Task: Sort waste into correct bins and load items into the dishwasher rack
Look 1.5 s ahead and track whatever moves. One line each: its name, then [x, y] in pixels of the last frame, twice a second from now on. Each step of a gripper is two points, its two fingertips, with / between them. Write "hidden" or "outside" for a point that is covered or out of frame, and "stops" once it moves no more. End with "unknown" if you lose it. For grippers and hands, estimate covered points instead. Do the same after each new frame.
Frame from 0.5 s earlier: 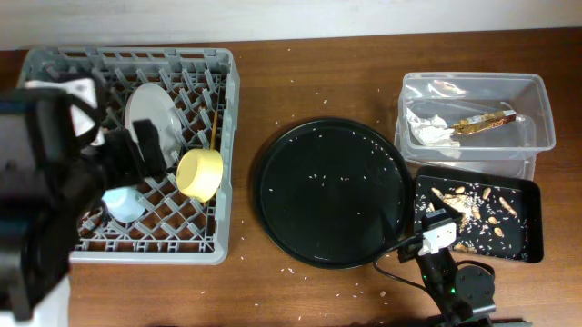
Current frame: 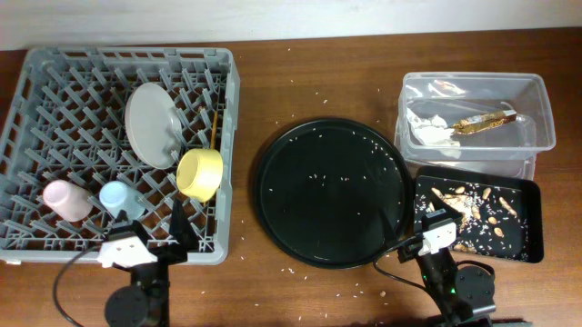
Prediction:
robot's left gripper: [124, 210]/[174, 198] [138, 215]/[184, 203] stops

